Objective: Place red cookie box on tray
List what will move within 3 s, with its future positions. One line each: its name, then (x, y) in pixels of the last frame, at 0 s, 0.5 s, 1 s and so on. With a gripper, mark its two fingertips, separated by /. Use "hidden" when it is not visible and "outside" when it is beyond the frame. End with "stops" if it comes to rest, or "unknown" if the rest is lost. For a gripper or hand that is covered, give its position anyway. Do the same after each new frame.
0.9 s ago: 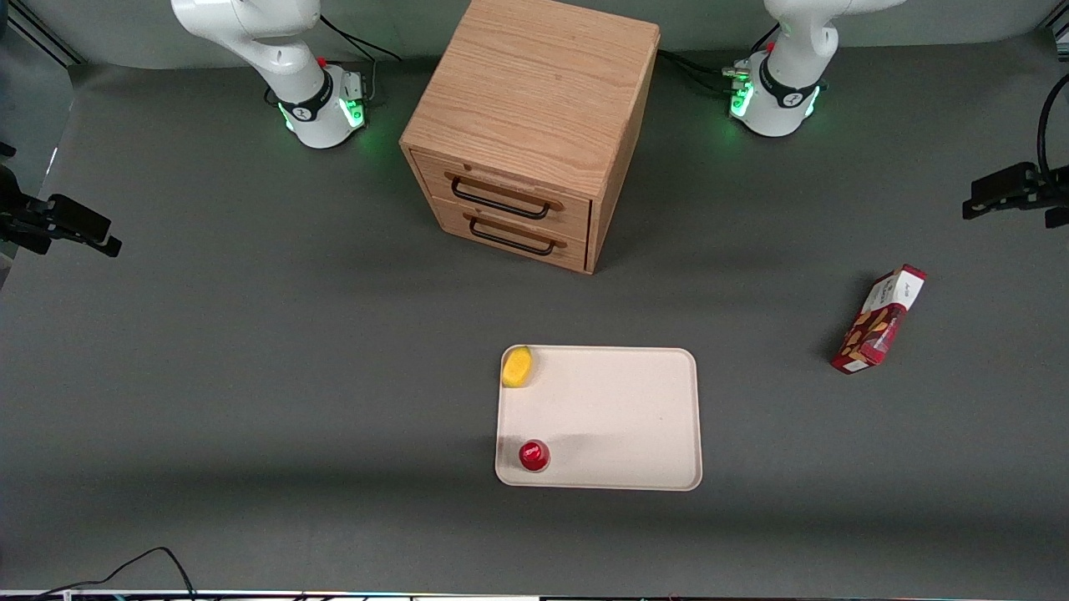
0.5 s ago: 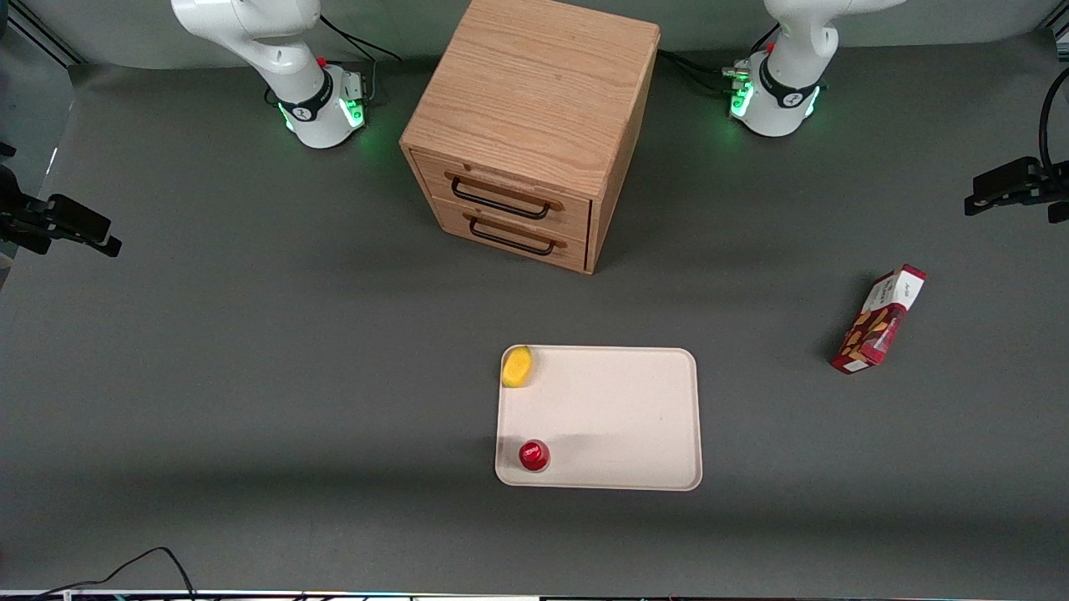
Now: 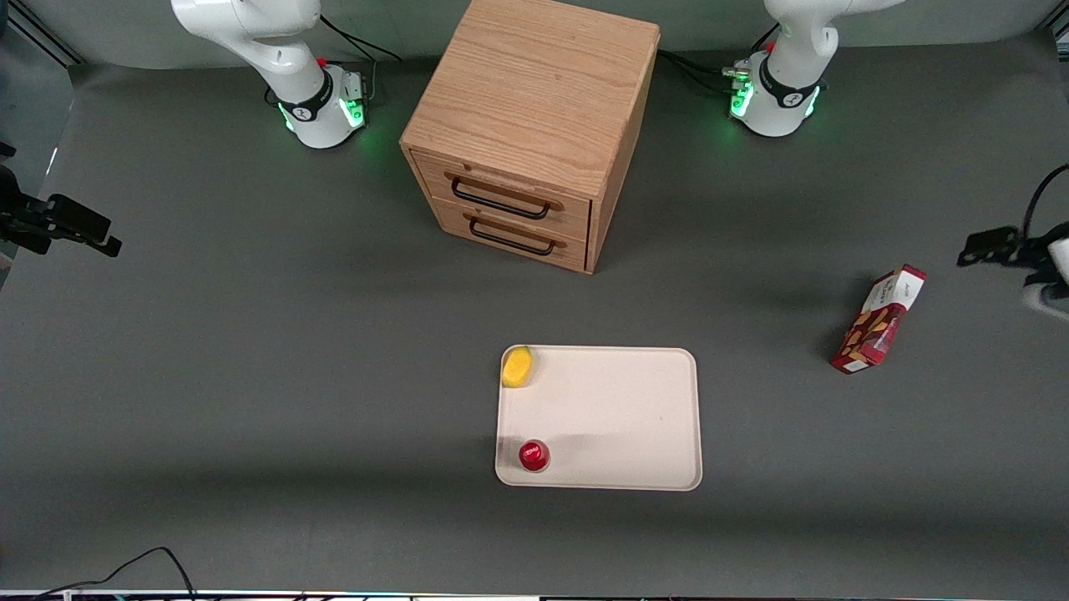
red cookie box: (879, 319) (879, 319) (892, 320) (869, 316) (806, 306) (711, 385) (678, 414)
gripper: (960, 262)/(1022, 284) (882, 305)/(921, 323) (887, 317)/(895, 321) (921, 302)/(931, 306) (798, 297)/(809, 298) (685, 400)/(693, 399) (682, 408)/(722, 401)

